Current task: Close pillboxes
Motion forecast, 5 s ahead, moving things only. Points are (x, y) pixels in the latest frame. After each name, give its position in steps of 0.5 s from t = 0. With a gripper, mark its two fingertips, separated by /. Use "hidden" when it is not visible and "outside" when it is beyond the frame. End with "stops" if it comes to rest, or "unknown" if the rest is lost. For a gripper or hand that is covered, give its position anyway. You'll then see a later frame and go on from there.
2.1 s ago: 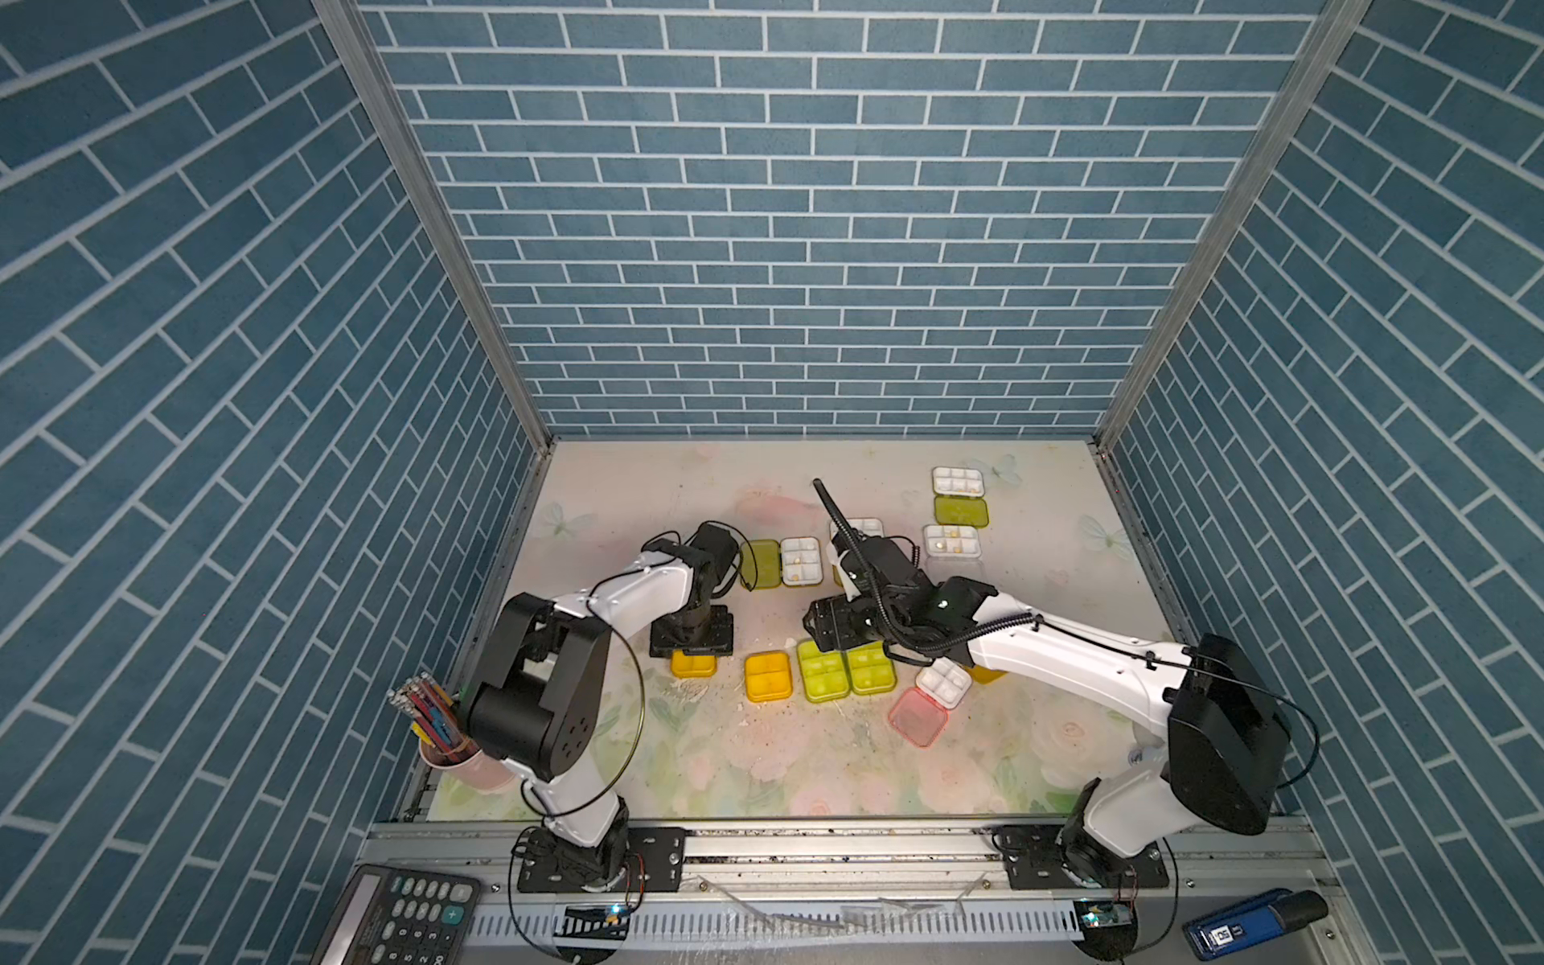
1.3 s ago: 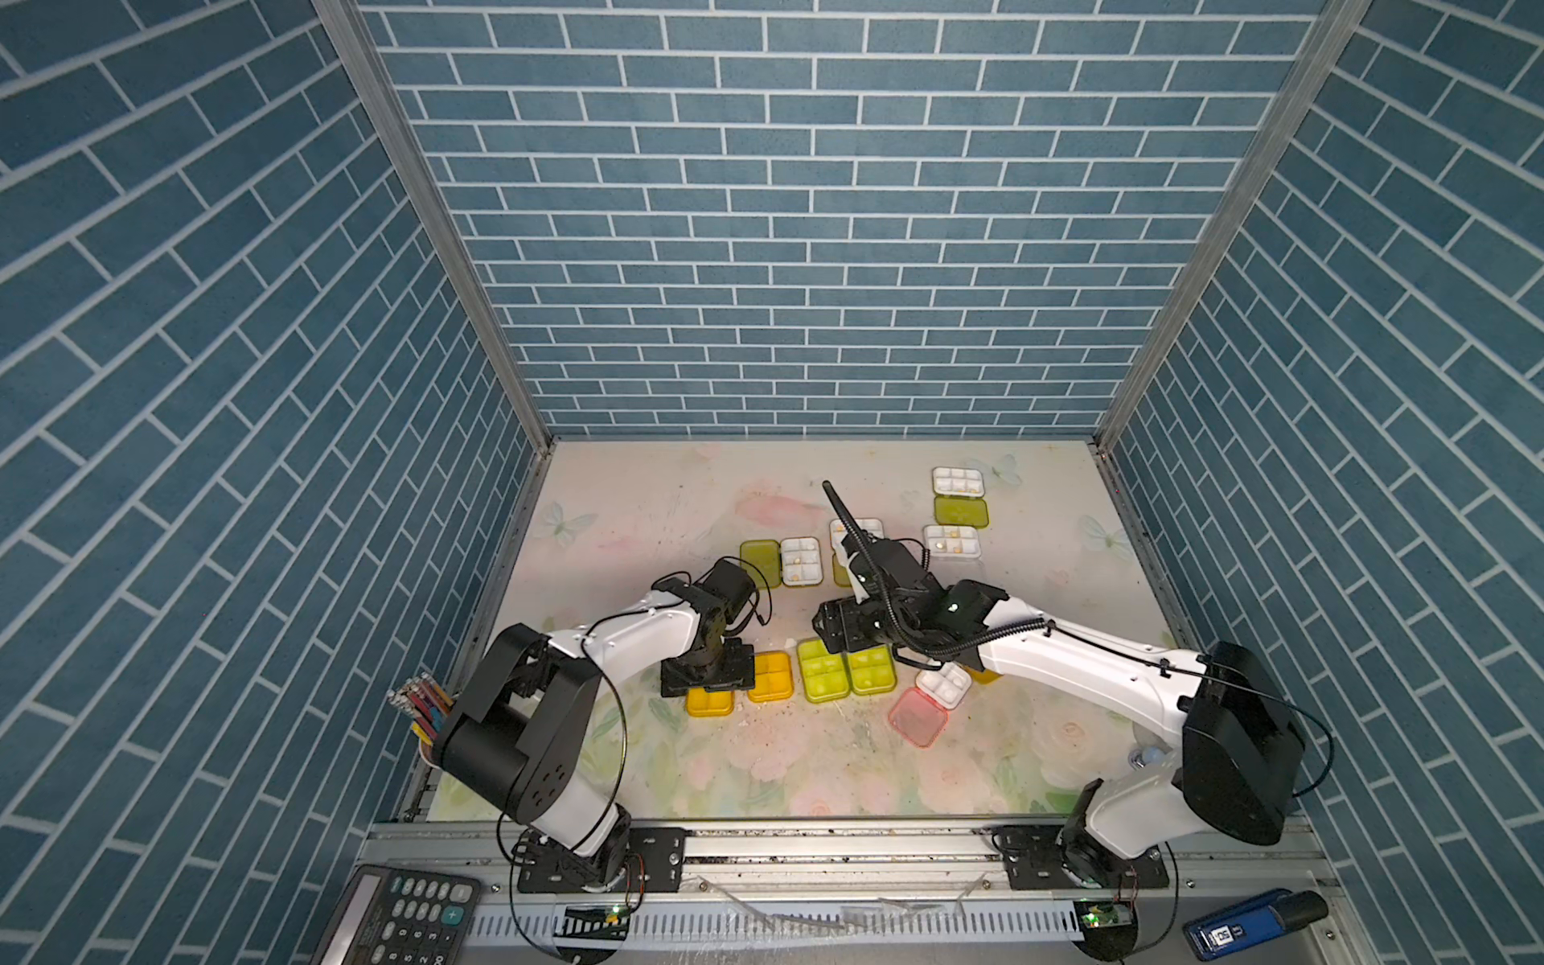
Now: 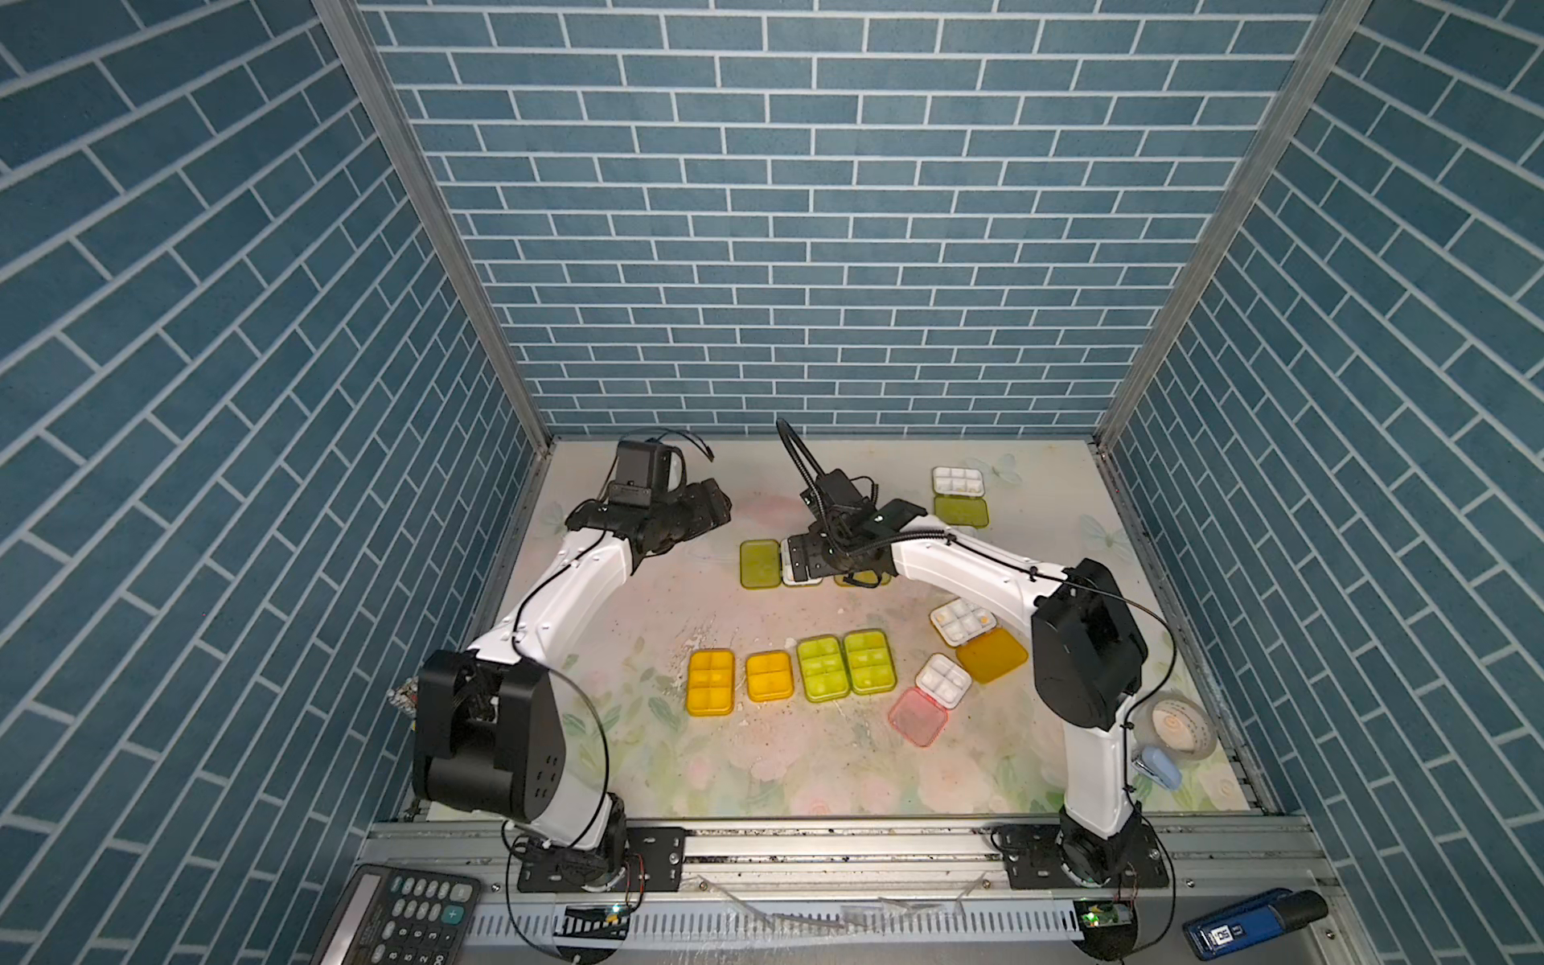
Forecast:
robot's left gripper: (687, 523)/(731, 503) (695, 538)/(723, 506) (702, 535)/(727, 503) (703, 535)/(727, 503) (703, 535)/(727, 503) (701, 535)/(725, 502) (701, 535)/(726, 503) (685, 545)/(713, 510) (700, 572)/(729, 536) (720, 591)/(748, 555) (725, 589)/(752, 552)
robot's right gripper: (797, 561)/(850, 552) (784, 553)/(835, 546) (774, 552)/(823, 545) (778, 559)/(824, 552) (780, 562)/(819, 556) (777, 567)/(815, 562) (768, 585)/(807, 581) (775, 587)/(816, 586) (791, 577)/(831, 577) (783, 589)/(820, 591) (774, 582)/(807, 590)

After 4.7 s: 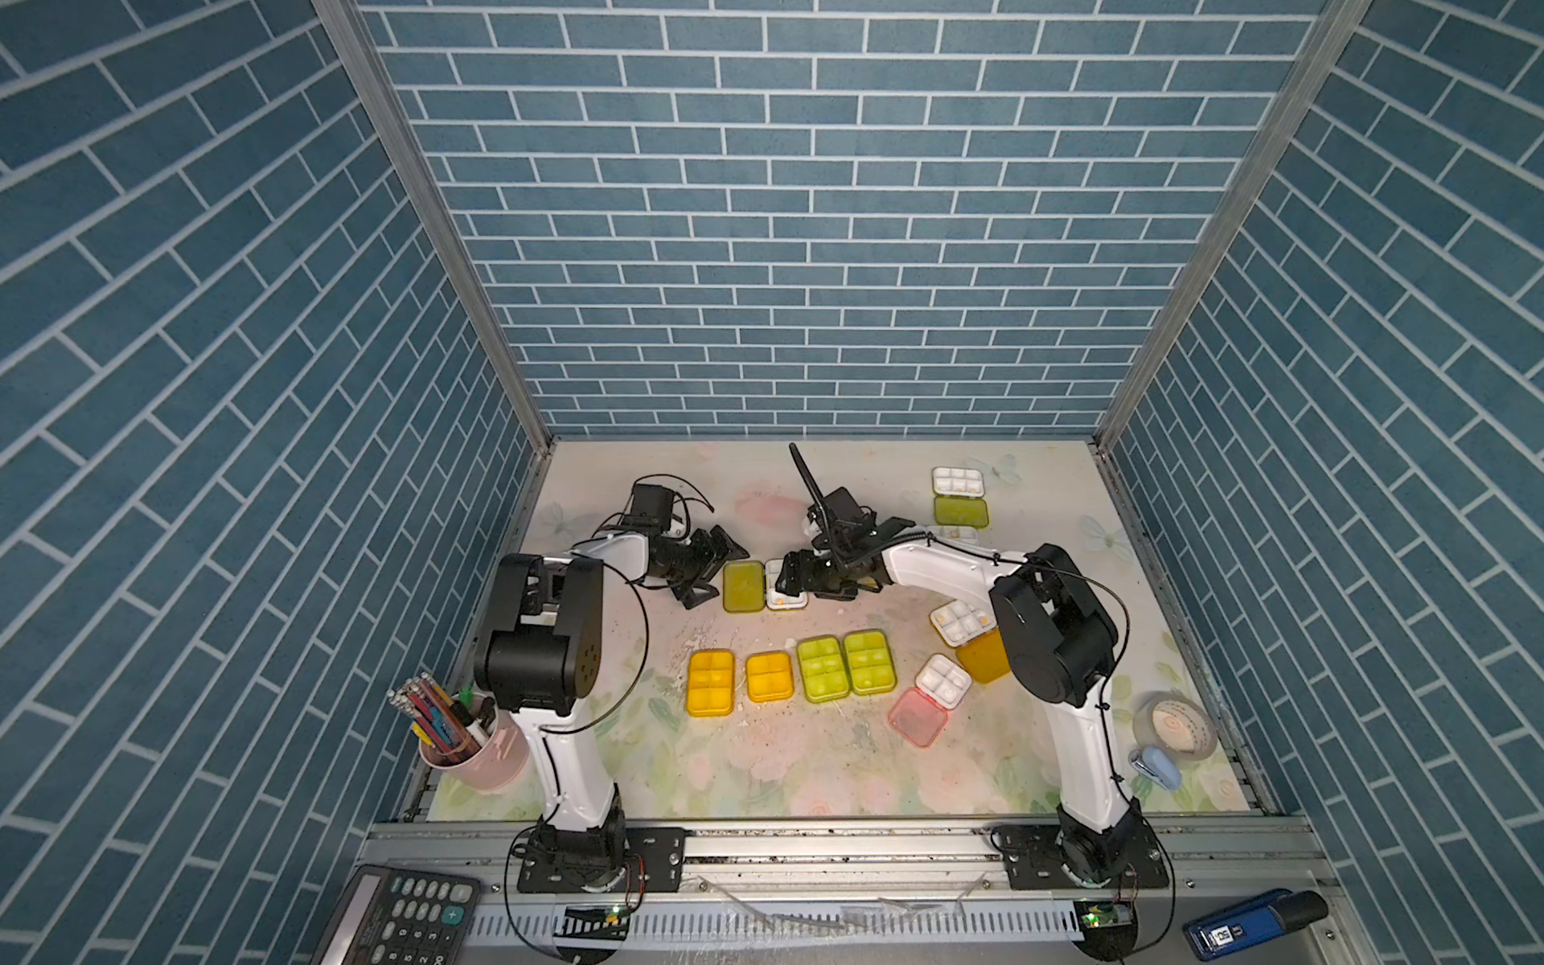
robot's left gripper: (720, 591)/(748, 555) (725, 588)/(752, 551) (726, 584)/(752, 548) (730, 582)/(754, 545) (751, 568)/(775, 532) (760, 570)/(784, 535) (734, 564)/(755, 527) (729, 558)/(750, 521) (722, 559)/(746, 522) stops
robot's right gripper: (778, 587)/(814, 591) (773, 579)/(806, 588) (772, 578)/(804, 588) (771, 579)/(803, 588) (783, 580)/(813, 593) (808, 561)/(843, 571) (815, 579)/(851, 584) (825, 593)/(863, 595) (819, 557)/(858, 559) (795, 567)/(831, 567) (786, 582)/(821, 581)

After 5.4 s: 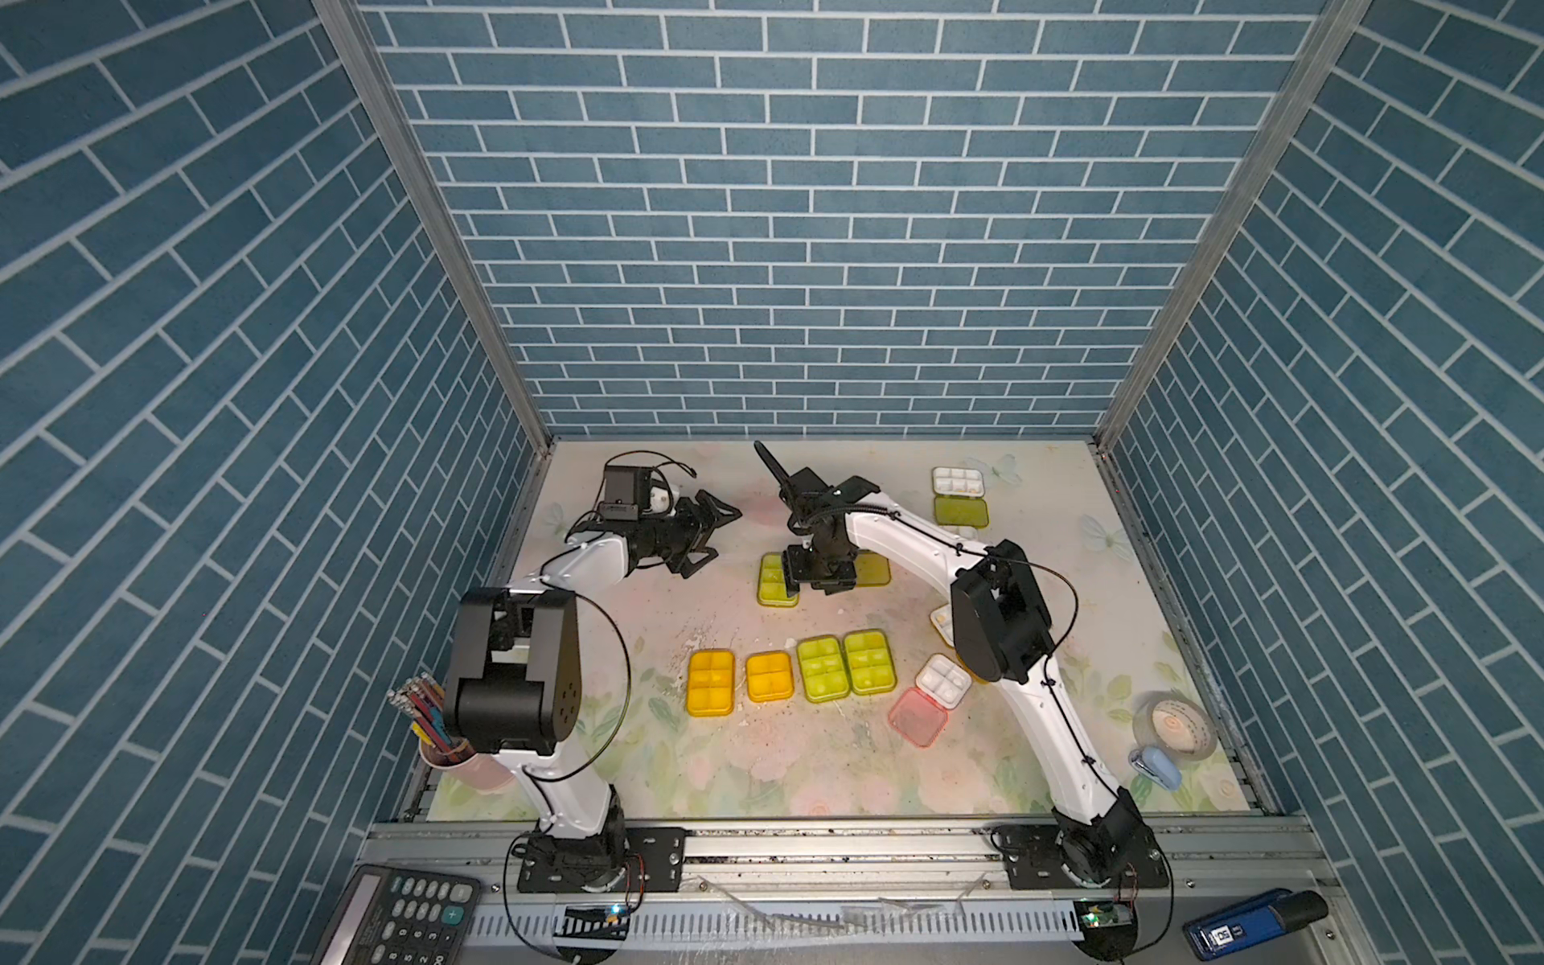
white pillbox with green lid: (779, 579) (779, 579) (765, 586) (735, 608) (721, 620) stops
robot's left gripper: (717, 551)/(740, 514) (717, 550)/(739, 513) (716, 549)/(738, 512) (714, 547)/(735, 509) (713, 546)/(734, 508) (717, 539)/(735, 501) (763, 541)/(785, 509) (771, 551)/(794, 521) stops
robot's right gripper: (788, 594)/(824, 592) (771, 583)/(810, 583) (746, 573)/(781, 573) (723, 604)/(756, 606) (710, 608)/(745, 611) (787, 534)/(826, 540) (871, 533)/(911, 538) (894, 510)/(935, 522) (877, 517)/(914, 530) (871, 517)/(906, 530) (862, 518)/(894, 533)

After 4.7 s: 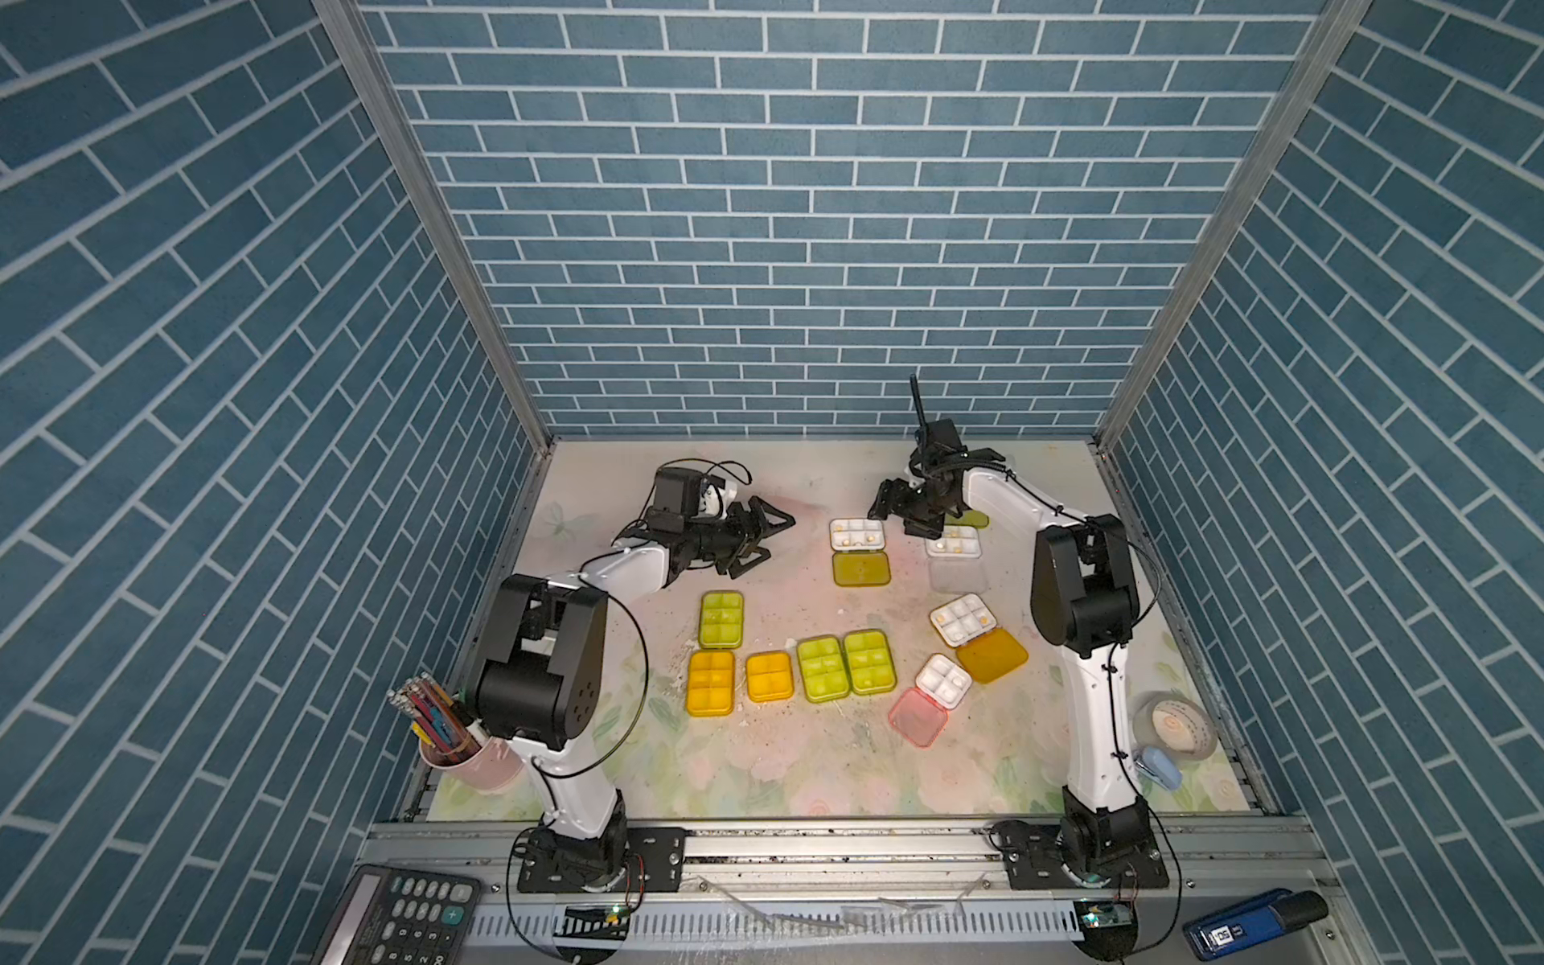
white pillbox with green lid: (859, 552) (856, 555) (840, 567) (832, 579) (832, 579) (832, 579) (837, 579) (837, 577) (837, 574) (823, 572) (818, 574)
robot's left gripper: (771, 552)/(794, 521) (771, 554)/(794, 523) (772, 554)/(794, 523) (772, 563)/(796, 532) (780, 578)/(809, 551) (787, 590)/(817, 564) (795, 592)/(825, 565) (796, 593)/(826, 566) (800, 591)/(829, 564) (770, 559)/(795, 529) (762, 556)/(785, 524)
robot's right gripper: (869, 516)/(903, 530) (855, 511)/(885, 526) (810, 525)/(837, 538) (806, 533)/(834, 545) (872, 548)/(904, 565) (861, 561)/(889, 582) (853, 558)/(878, 582) (848, 555)/(870, 579) (844, 542)/(864, 566) (825, 534)/(847, 556) (813, 536)/(836, 556)

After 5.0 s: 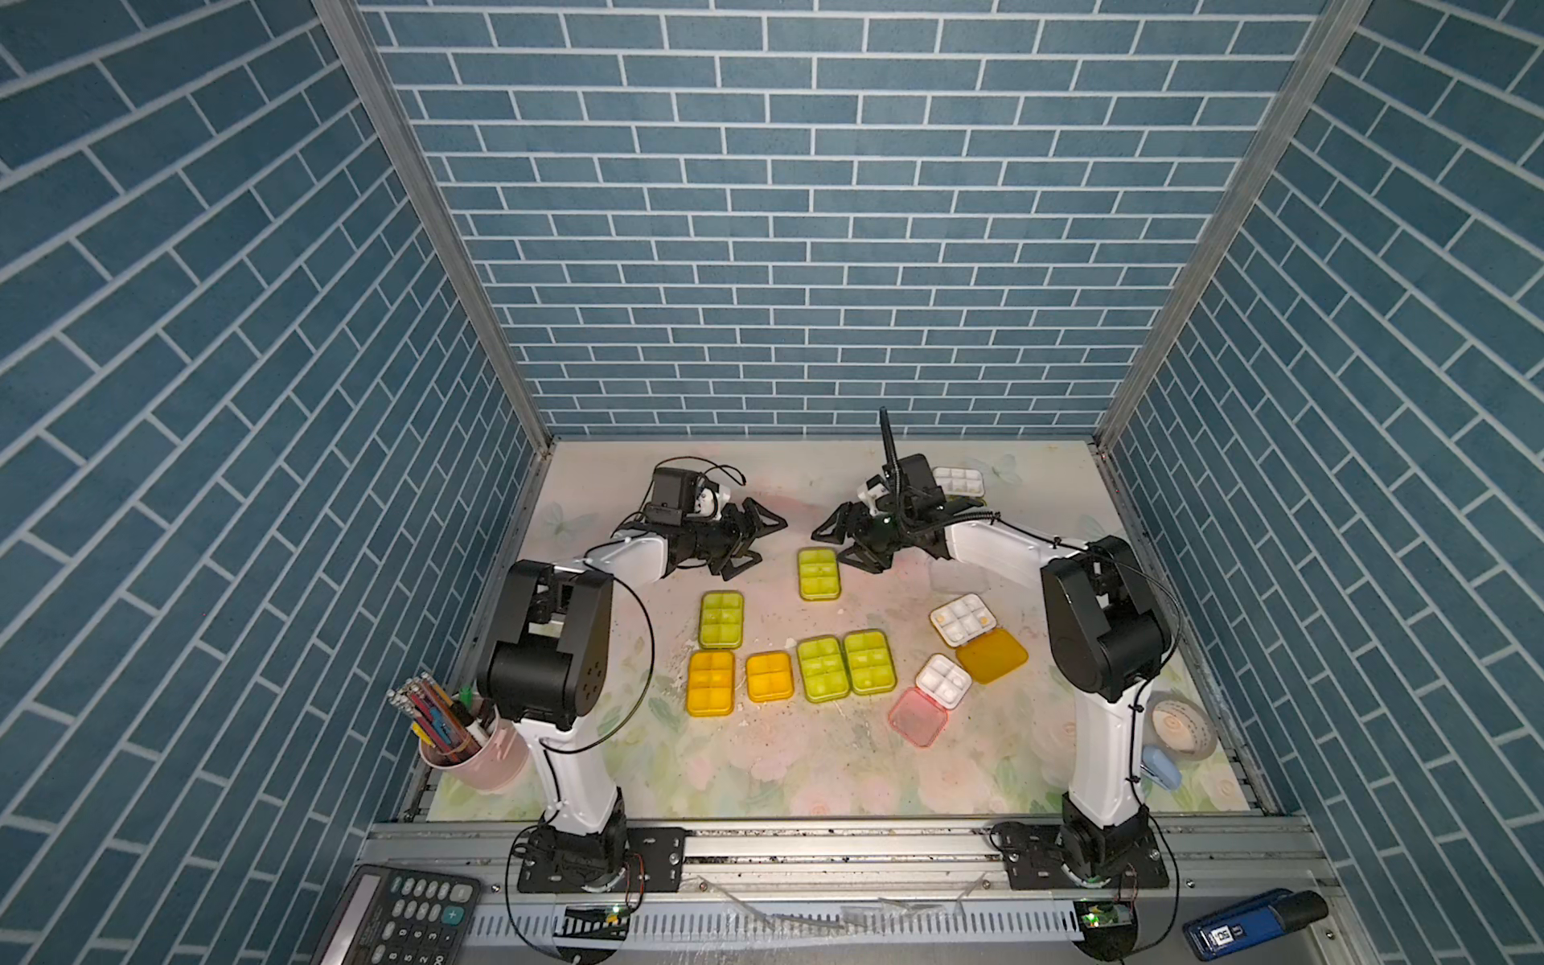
white pillbox with green lid: (818, 574) (818, 574) (818, 574) (818, 574) (818, 574) (818, 574) (811, 579) (777, 603) stops
robot's left gripper: (762, 556)/(785, 524) (755, 556)/(779, 522) (752, 557)/(775, 523) (752, 558)/(774, 523) (751, 558)/(774, 524) (750, 557)/(773, 522) (749, 552)/(771, 517) (746, 547)/(768, 512) (746, 550)/(768, 515) (756, 553)/(779, 519) (795, 557)/(821, 531)
robot's right gripper: (813, 536)/(836, 556) (834, 560)/(867, 571) (824, 571)/(858, 575) (825, 578)/(859, 580) (826, 579)/(860, 579) (800, 572)/(838, 574) (795, 574)/(832, 572) (763, 604)/(799, 606) (758, 618)/(792, 620) (789, 590)/(828, 590) (897, 617)/(940, 620)

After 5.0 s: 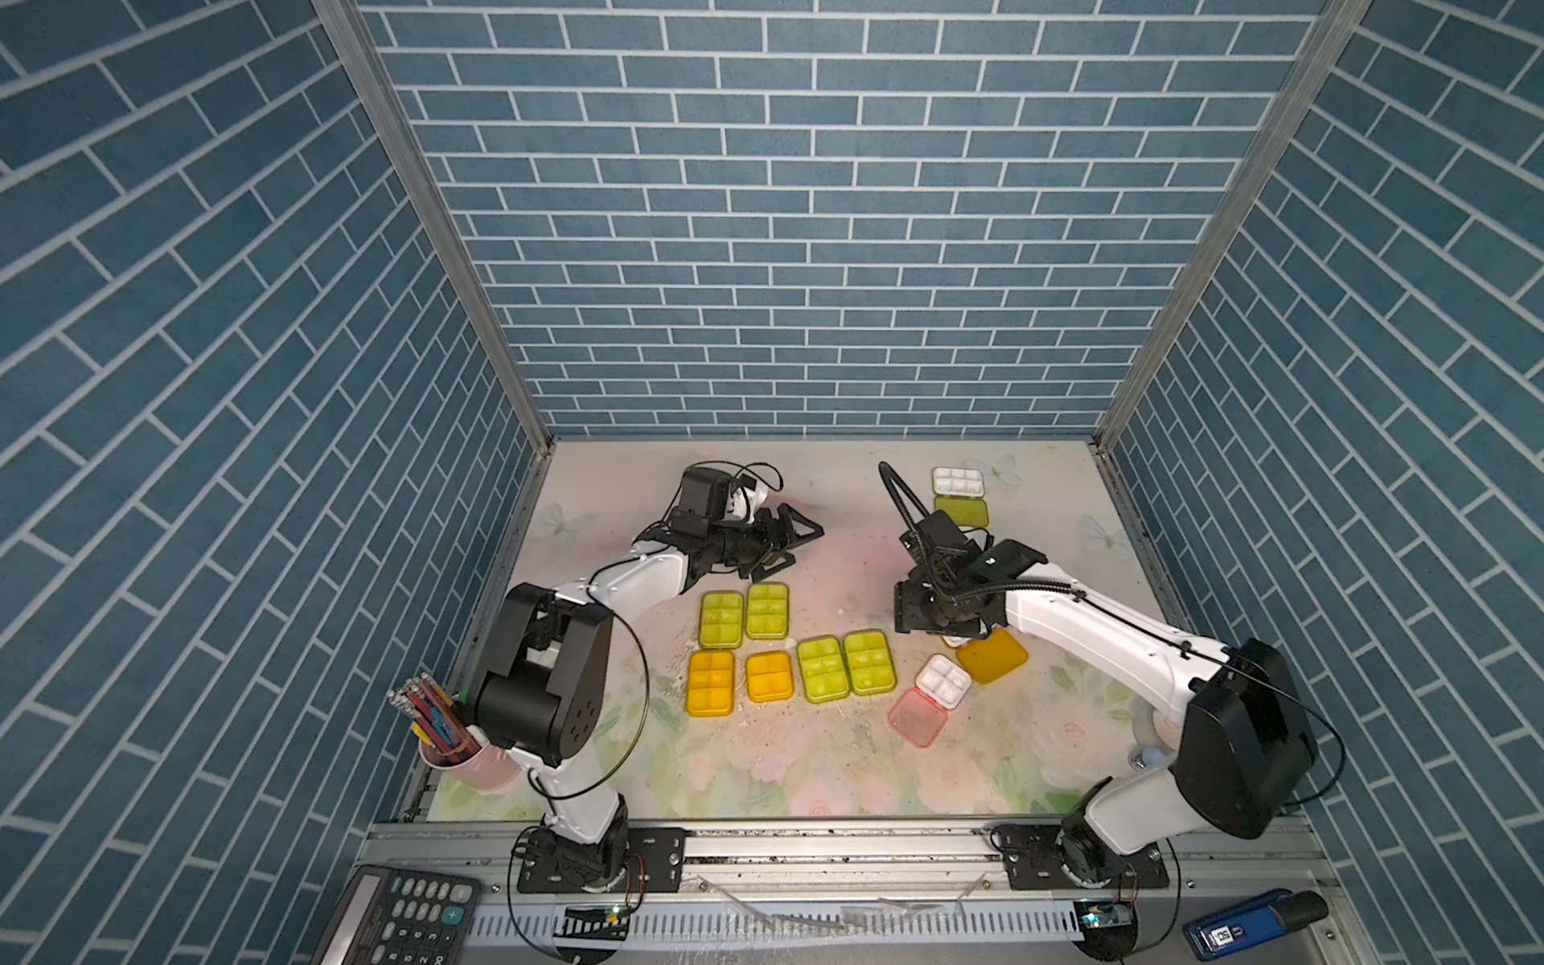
white pillbox with clear lid: (953, 557) (953, 557) (953, 557) (953, 557) (953, 557) (953, 557) (953, 557) (953, 557) (934, 550) stops
robot's left gripper: (795, 557)/(821, 531) (814, 480)/(850, 476) (800, 508)/(845, 506) (798, 525)/(843, 522) (826, 549)/(861, 540) (851, 563)/(885, 556) (853, 563)/(886, 556) (852, 564)/(886, 557) (852, 564)/(886, 557) (865, 574)/(899, 569) (885, 605)/(921, 603)
robot's right gripper: (897, 617)/(940, 620) (940, 592)/(1004, 599) (960, 582)/(1005, 585) (969, 588)/(1018, 594) (990, 590)/(1038, 604) (960, 597)/(1003, 610) (954, 595)/(996, 609) (944, 578)/(984, 591) (926, 551)/(959, 565) (932, 561)/(968, 574) (942, 589)/(991, 604)

